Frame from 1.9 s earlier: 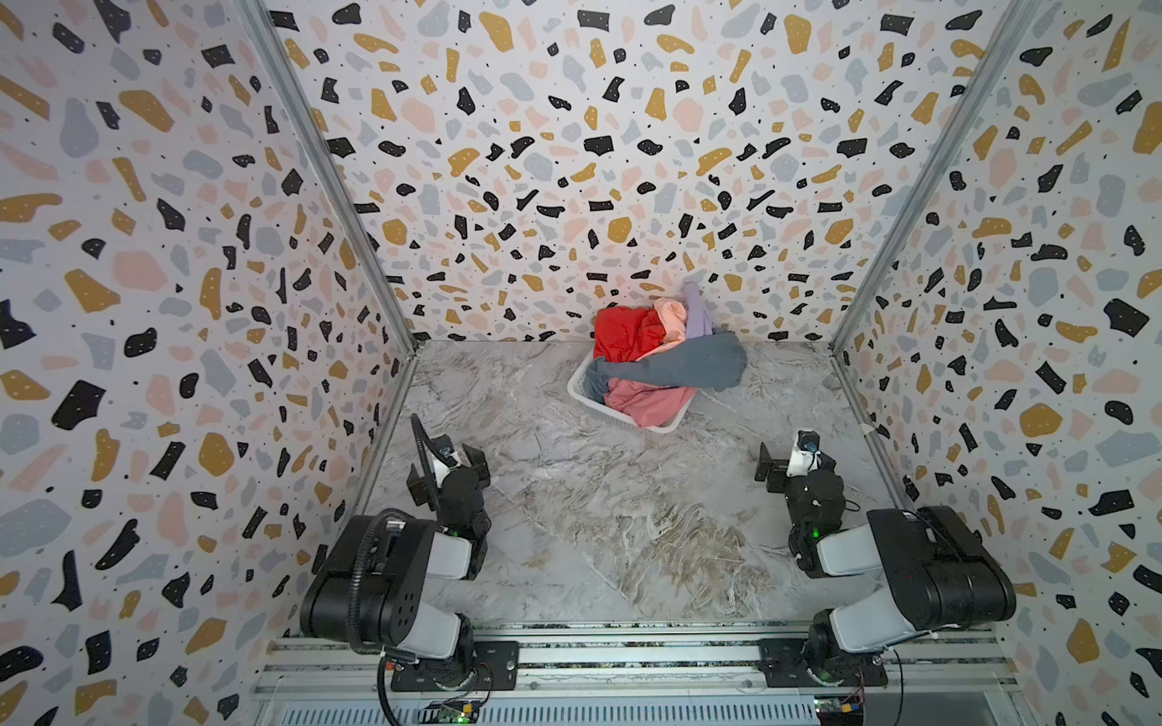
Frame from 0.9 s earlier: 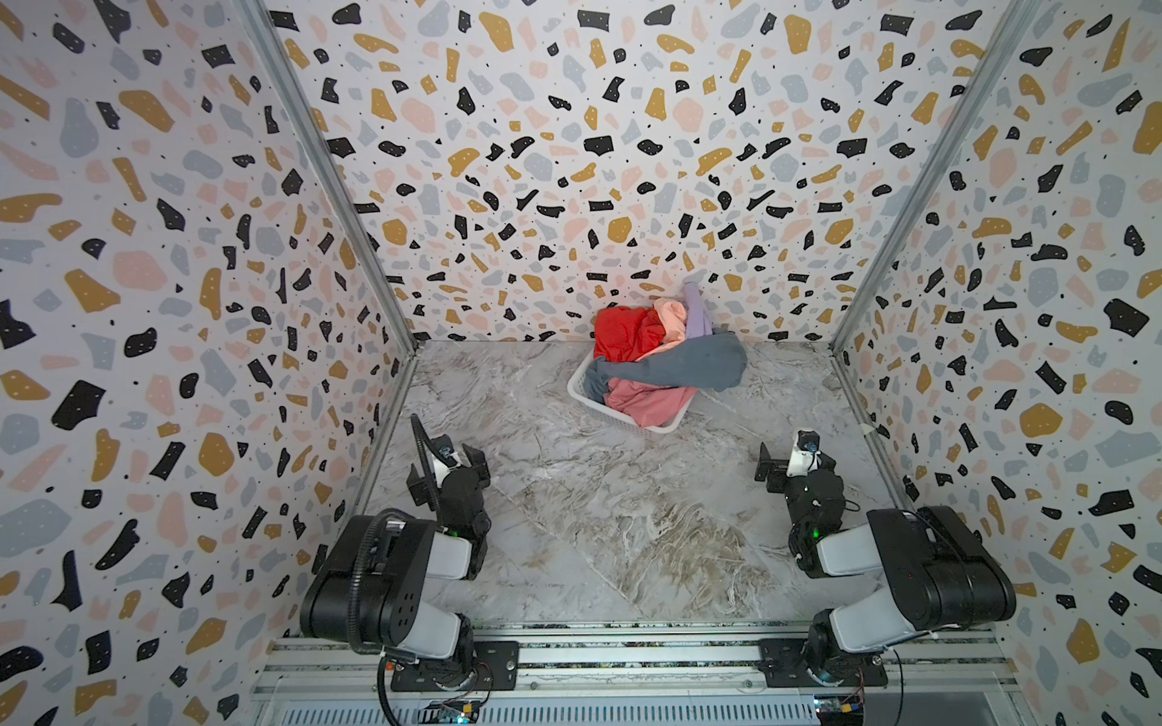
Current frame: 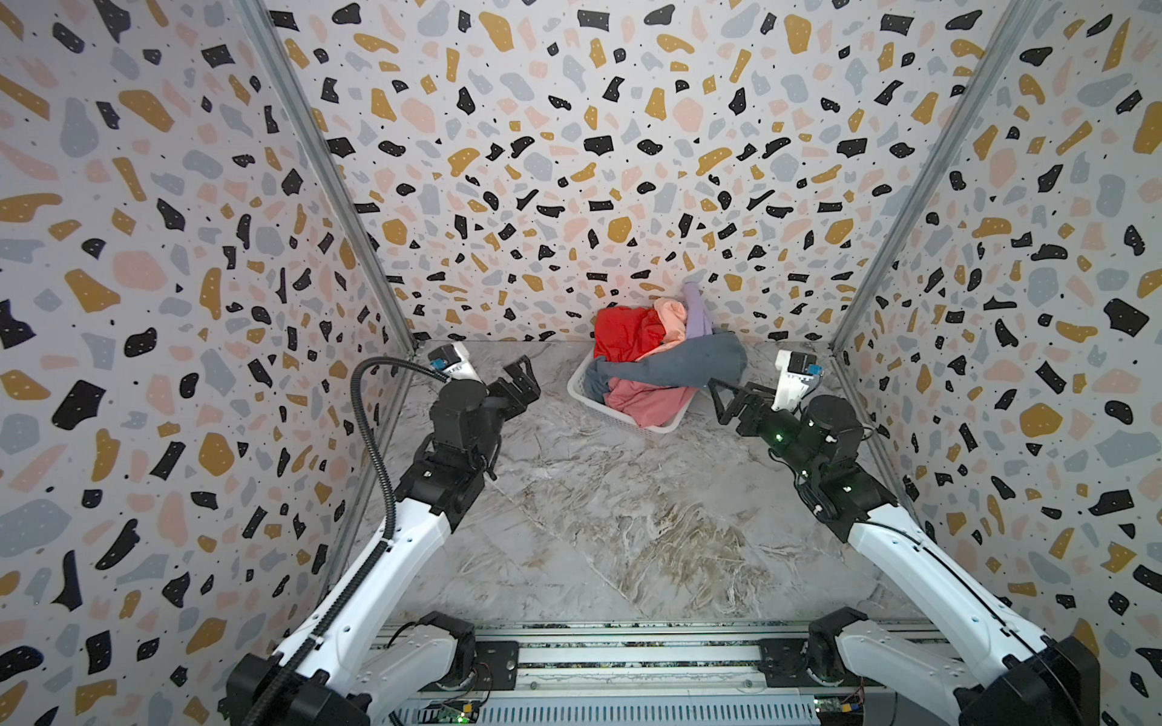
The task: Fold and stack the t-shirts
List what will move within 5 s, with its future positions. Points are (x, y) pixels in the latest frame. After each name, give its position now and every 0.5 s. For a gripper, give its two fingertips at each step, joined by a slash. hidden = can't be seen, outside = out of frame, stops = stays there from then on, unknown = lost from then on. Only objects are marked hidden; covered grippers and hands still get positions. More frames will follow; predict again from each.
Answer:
blue-grey t-shirt: (683, 365) (683, 365) (683, 365) (668, 369) (625, 379) (616, 381) (616, 381) (630, 350) (699, 336) (752, 310) (930, 397)
white laundry basket: (639, 381) (639, 381) (639, 381) (629, 381) (583, 380) (572, 379) (572, 379) (572, 379) (596, 387) stops
red t-shirt: (626, 334) (626, 334) (626, 334) (616, 333) (577, 331) (568, 330) (568, 330) (568, 330) (586, 339) (599, 339) (588, 343)
dusty pink t-shirt: (648, 397) (648, 397) (648, 397) (629, 399) (571, 398) (557, 397) (557, 397) (566, 394) (608, 403) (617, 407) (612, 412)
peach t-shirt: (668, 323) (668, 323) (668, 323) (661, 325) (620, 328) (610, 329) (610, 329) (610, 329) (628, 323) stops
lavender t-shirt: (695, 314) (695, 314) (695, 314) (688, 318) (649, 333) (639, 336) (639, 336) hidden (661, 336) (672, 345) (670, 341)
robot's left gripper: (491, 380)/(532, 359) (517, 372)/(558, 356) (537, 392)/(576, 386) (530, 387)/(570, 382) (479, 366)/(520, 360) (514, 354)/(553, 344) (511, 360)/(551, 348) (509, 364)/(550, 352) (523, 358)/(563, 351) (576, 382)/(614, 382) (626, 368)/(663, 373)
robot's right gripper: (715, 380)/(746, 386) (718, 379)/(744, 394) (700, 383)/(730, 398) (706, 375)/(738, 388) (709, 361)/(735, 372) (649, 388)/(666, 393) (654, 384)/(654, 384) (673, 316)/(673, 316) (793, 253)/(793, 253) (873, 210)/(873, 210) (989, 159)/(989, 159)

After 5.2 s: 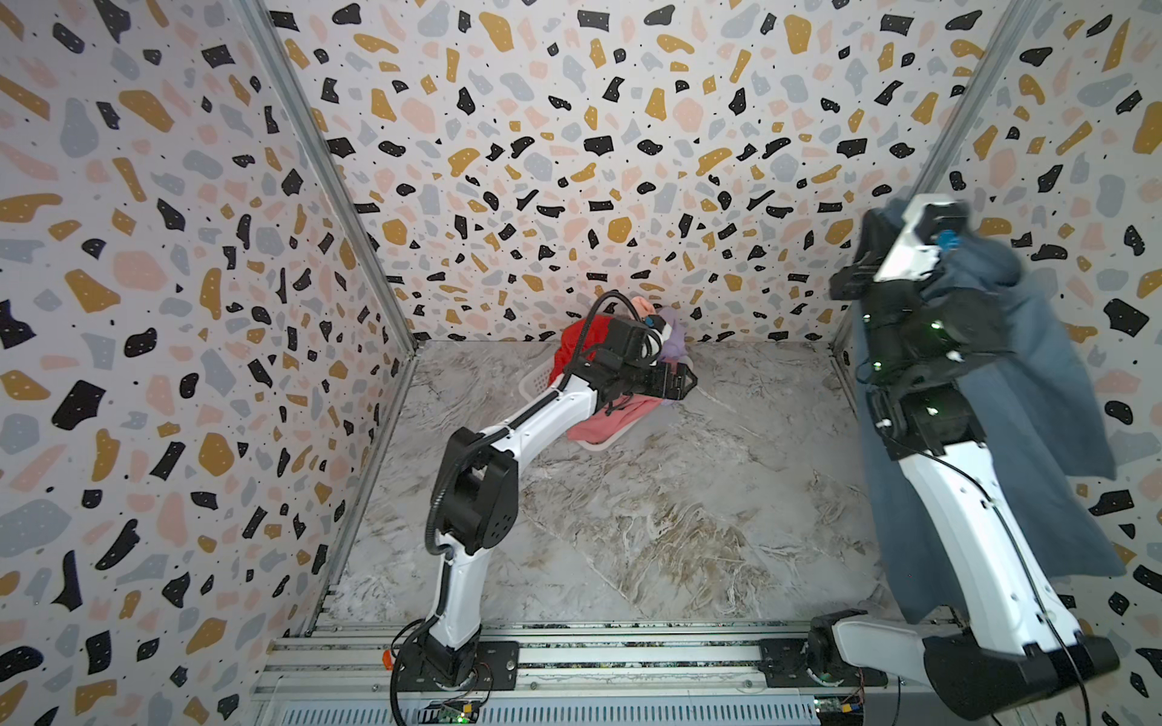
blue-grey t-shirt: (990, 427) (701, 381) (719, 399) (722, 401) (720, 404) (716, 407) (713, 409) (712, 410) (710, 412) (707, 413) (689, 403)
white laundry basket: (601, 388) (588, 376) (494, 363) (488, 366) (465, 363) (453, 362) (448, 368) (442, 377) (431, 386) (421, 395) (415, 404)
red t-shirt: (585, 345) (577, 341) (514, 314) (508, 316) (496, 323) (489, 328) (488, 334) (487, 344) (467, 363) (446, 381) (430, 403)
dusty pink t-shirt: (610, 414) (579, 379) (457, 356) (459, 357) (430, 358) (415, 358) (410, 362) (404, 366) (400, 367) (396, 367) (390, 369)
peach t-shirt: (628, 327) (621, 329) (541, 321) (532, 323) (507, 334) (493, 341) (476, 349) (452, 359) (429, 381) (406, 403) (380, 421)
lavender t-shirt: (670, 339) (654, 334) (559, 348) (534, 352) (517, 365) (508, 376) (493, 391) (467, 411) (425, 422) (383, 432) (348, 441)
robot's left gripper: (660, 377)/(696, 382) (664, 392)/(699, 386) (531, 403)/(566, 384) (603, 357)/(638, 345) (546, 399)/(578, 378) (462, 394)/(498, 365) (544, 327)/(577, 309) (490, 387)/(524, 366) (445, 402)/(487, 380) (537, 400)/(573, 386) (470, 419)/(506, 396)
robot's right gripper: (866, 214)/(866, 214) (766, 300)/(766, 300) (791, 335)/(791, 335) (785, 332)/(785, 332) (776, 340)/(776, 340) (755, 350)/(755, 350) (749, 346)/(749, 346) (751, 351)/(751, 351) (740, 357)/(740, 357) (732, 358)/(732, 358) (692, 326)/(692, 326)

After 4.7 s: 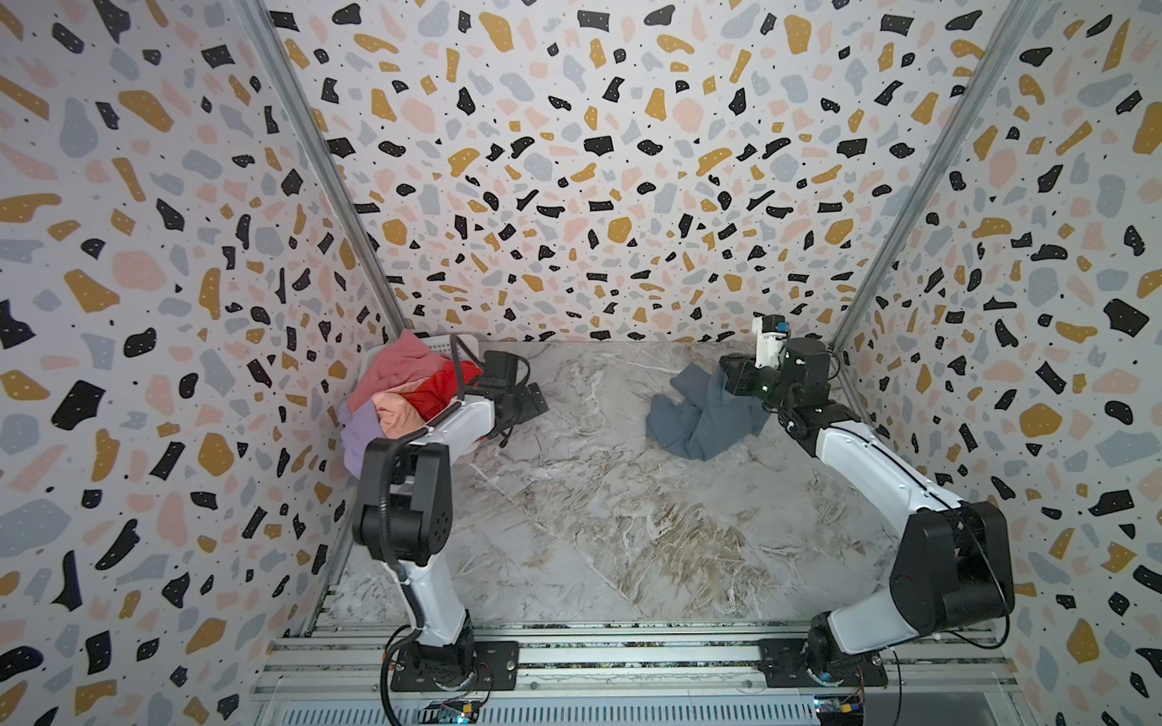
blue-grey t-shirt: (706, 414) (674, 394) (654, 407) (654, 407) (654, 407) (654, 377) (649, 368) (645, 396) (645, 396) (645, 396) (636, 390)
red t-shirt: (436, 390) (425, 414) stops
peach t-shirt: (396, 414) (367, 427) stops
lavender t-shirt: (363, 437) (334, 445) stops
robot's left gripper: (502, 419)/(539, 401) (487, 403)/(521, 380) (549, 368)/(587, 360) (650, 401)/(687, 411) (643, 404)/(657, 408) (592, 318)/(596, 317) (517, 408)/(557, 394) (511, 410)/(547, 401) (498, 395)/(532, 389) (518, 402)/(518, 402) (520, 355)/(520, 355)
robot's right gripper: (721, 359)/(721, 359) (668, 310)/(674, 307) (721, 331)/(755, 330) (717, 403)/(744, 416) (705, 413)/(708, 415) (745, 331)/(745, 331) (761, 413)/(788, 418) (712, 417)/(735, 422) (689, 427)/(716, 430) (688, 430)/(696, 430) (716, 394)/(716, 394)

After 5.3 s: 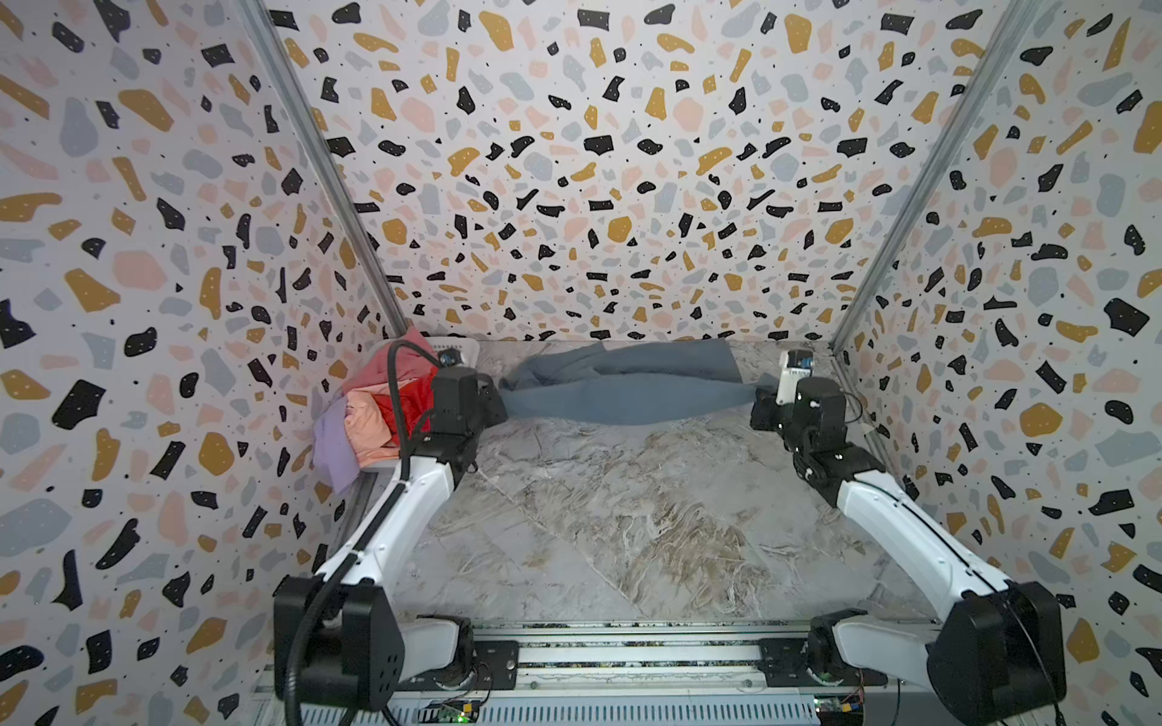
blue-grey t-shirt: (626, 383) (634, 414) stops
robot's left gripper: (479, 397)/(500, 390) (490, 400)/(519, 391) (520, 394)/(535, 390) (517, 399)/(530, 396) (522, 401)/(526, 400) (519, 401)/(524, 400) (520, 399)/(522, 399) (522, 389)/(522, 389) (519, 400)/(519, 400) (518, 414)/(518, 414) (514, 396)/(514, 396)
robot's right gripper: (757, 392)/(761, 392) (740, 418)/(762, 422) (741, 424)/(763, 430) (750, 418)/(772, 425) (749, 417)/(770, 424) (745, 421)/(766, 428) (744, 421)/(764, 428) (745, 423)/(766, 430) (761, 453)/(786, 465) (768, 483)/(790, 500) (772, 446)/(773, 446)

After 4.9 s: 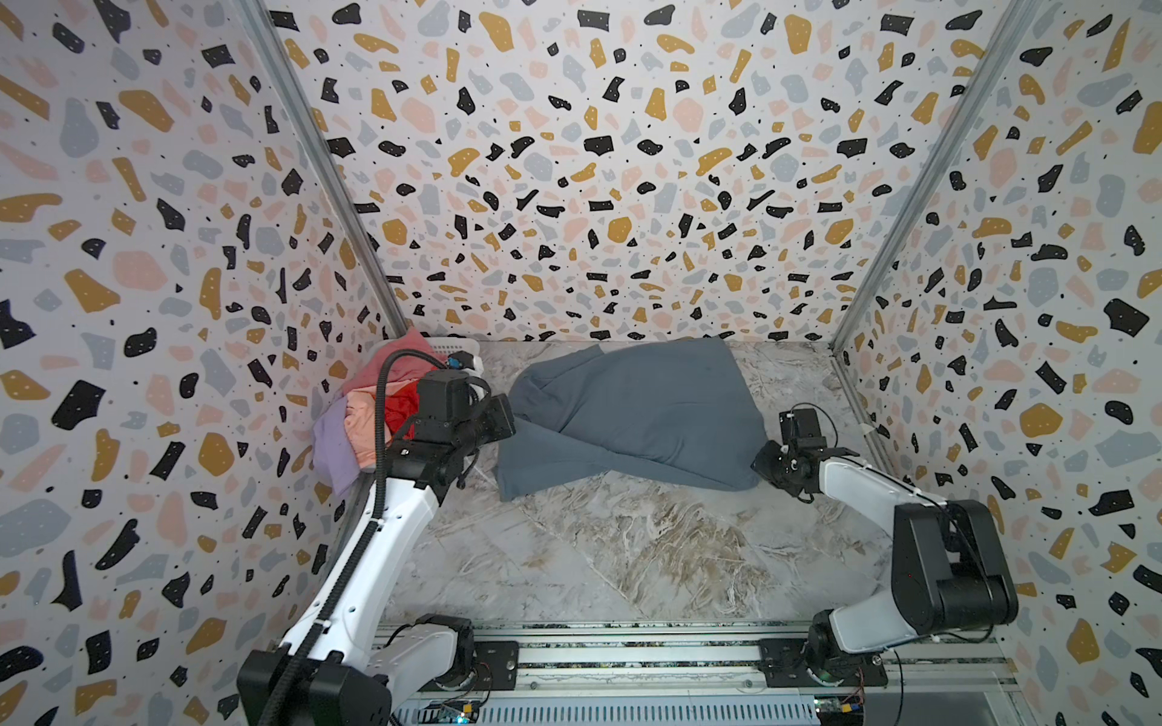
blue-grey t-shirt: (634, 414) (646, 365) (665, 387) (641, 299) (590, 325) (613, 391) (614, 397) (612, 400) (613, 417) (608, 444) (610, 456)
robot's left gripper: (515, 406)/(515, 406) (466, 281)/(466, 281) (497, 179)/(497, 179) (484, 139)/(484, 139) (471, 297)/(473, 297) (499, 372)/(529, 373) (525, 396)/(552, 385) (534, 432)/(561, 416) (515, 460)/(544, 445) (480, 490)/(513, 474) (492, 439)/(524, 423)
robot's right gripper: (765, 468)/(765, 468) (893, 297)/(893, 297) (847, 248)/(848, 248) (844, 195)/(845, 195) (835, 320)/(837, 321) (800, 369)/(830, 382) (724, 356)/(744, 366) (699, 386)/(717, 396) (716, 429)/(735, 439) (718, 480)/(738, 489) (716, 426)/(736, 435)

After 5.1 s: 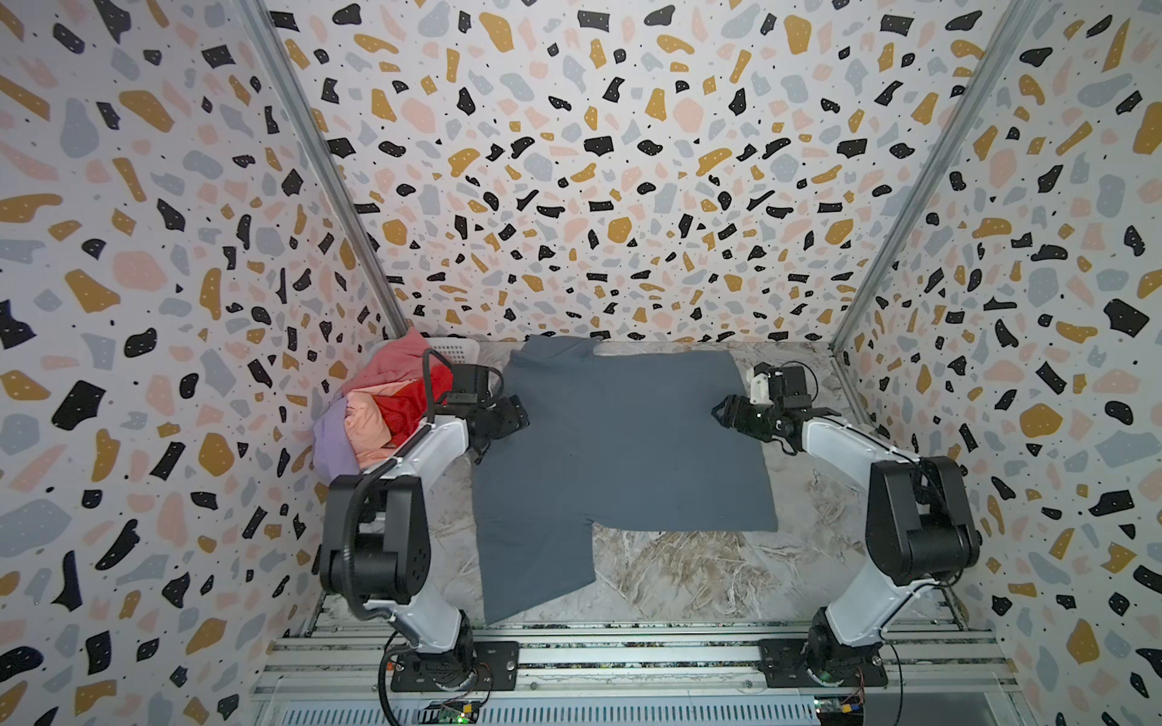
blue-grey t-shirt: (610, 457) (610, 457) (608, 468) (608, 468) (608, 468) (608, 470) (608, 482) stops
robot's left gripper: (497, 429)/(528, 414) (510, 439)/(538, 425) (503, 450)/(532, 435) (505, 380)/(535, 369) (522, 372)/(546, 361) (520, 391)/(541, 380) (509, 419)/(532, 409) (512, 368)/(535, 361) (515, 376)/(536, 369) (533, 370)/(540, 367) (534, 369)/(534, 369)
robot's right gripper: (713, 412)/(733, 420) (704, 419)/(723, 428) (709, 431)/(729, 440) (717, 369)/(738, 377) (704, 355)/(721, 363) (699, 382)/(717, 388) (716, 408)/(737, 413) (734, 374)/(759, 382) (729, 383)/(754, 392) (726, 376)/(744, 383) (729, 384)/(729, 384)

